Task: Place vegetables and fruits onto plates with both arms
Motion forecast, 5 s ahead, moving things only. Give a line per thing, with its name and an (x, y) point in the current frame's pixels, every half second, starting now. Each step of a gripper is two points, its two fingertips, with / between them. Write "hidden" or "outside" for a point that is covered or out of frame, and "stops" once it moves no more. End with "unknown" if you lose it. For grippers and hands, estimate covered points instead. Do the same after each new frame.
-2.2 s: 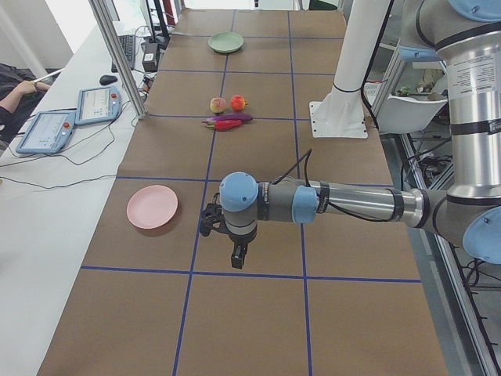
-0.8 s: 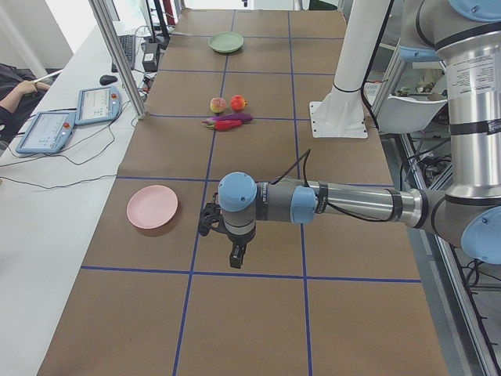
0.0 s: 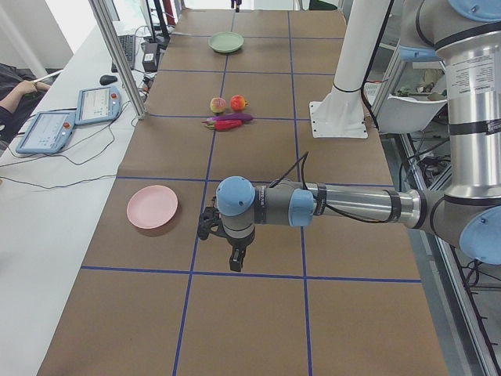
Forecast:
red pomegranate: (238, 103) (238, 103) (238, 103) (238, 103) (238, 103) (238, 101) (237, 100) (235, 91) (227, 62) (219, 32) (222, 33)
robot's right gripper: (239, 17)/(234, 13) (231, 39)/(225, 36) (230, 75)/(225, 68) (235, 97)/(231, 87) (240, 105)/(236, 94) (243, 109)/(238, 97) (243, 110)/(238, 99) (240, 97)/(236, 89) (228, 60)/(223, 53) (225, 37)/(219, 32) (228, 38)/(221, 35)

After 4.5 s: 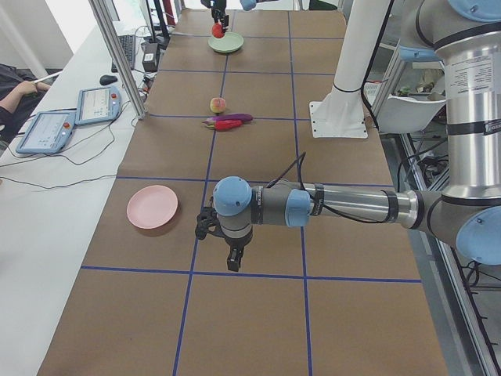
red pomegranate: (218, 31) (222, 33) (227, 36) (233, 39) (236, 41) hidden hidden hidden hidden hidden hidden
yellow-pink peach: (218, 105) (218, 105) (218, 105) (218, 105) (218, 105) (218, 105) (218, 105) (217, 104) (216, 103) (215, 102) (210, 74)
robot's right gripper: (225, 36)/(219, 32) (228, 39)/(222, 35) (231, 39)/(224, 34) (217, 37)/(212, 32) (216, 59)/(212, 50) (217, 87)/(214, 77) (220, 103)/(217, 91) (221, 109)/(218, 97) (222, 112)/(219, 100) (220, 109)/(217, 99) (212, 84)/(208, 76)

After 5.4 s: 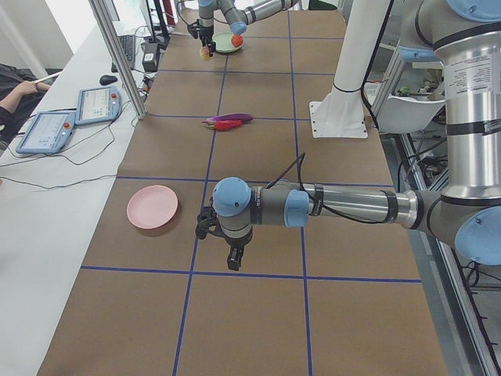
yellow-pink peach: (206, 53) (214, 41) (218, 38) (220, 41) stops
robot's left gripper: (238, 264)/(245, 237) (238, 264)/(245, 237) (237, 263)/(245, 236) (228, 255)/(238, 228) (199, 228)/(211, 204) (200, 173)/(207, 153) (223, 134)/(225, 117) (230, 123)/(229, 110) (244, 122)/(243, 110) (247, 122)/(246, 111) (247, 123)/(247, 116)
robot's right gripper: (213, 58)/(207, 52) (222, 41)/(216, 37) (224, 41)/(219, 36) (226, 17)/(225, 11) outside outside (253, 3)/outside stops

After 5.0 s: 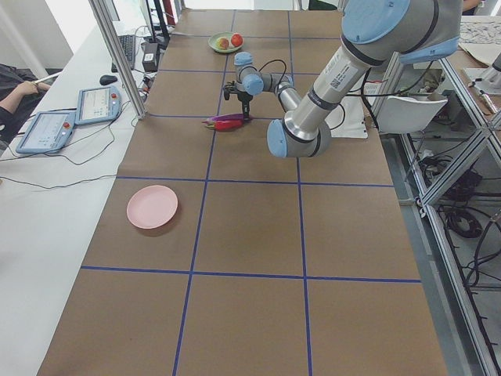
purple eggplant: (230, 117) (217, 110) (195, 116) (156, 149) (132, 175) (139, 187) (147, 199) stops
robot's left gripper: (247, 123)/(247, 116) (241, 117)/(241, 113) (216, 111)/(215, 107) (176, 144)/(174, 139) (153, 186)/(153, 181) (164, 208)/(166, 201) (170, 197)/(174, 181) (180, 163)/(184, 149) (213, 130)/(213, 117) (221, 127)/(221, 115) (227, 127)/(227, 116)

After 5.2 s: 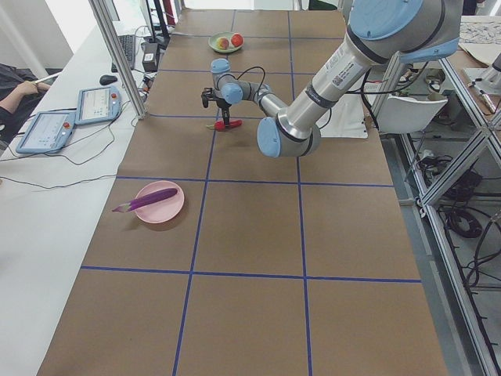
red chili pepper: (225, 125) (220, 124) (195, 136) (168, 163) (146, 194) (150, 202) (154, 209) stops
robot's left gripper: (228, 128)/(227, 118) (223, 129)/(223, 125) (195, 136)/(197, 132) (154, 175)/(157, 171) (143, 199)/(146, 194) (150, 208)/(154, 196) (152, 199)/(158, 181) (143, 216)/(156, 195) (152, 243)/(168, 219) (200, 265)/(211, 238) (218, 274)/(227, 246)

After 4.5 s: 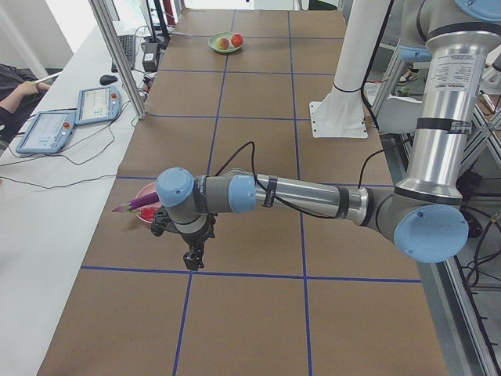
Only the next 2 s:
robot's left gripper: (201, 266)/(212, 239) (218, 275)/(228, 246) (221, 278)/(230, 249) (219, 271)/(229, 242) (218, 268)/(229, 239)

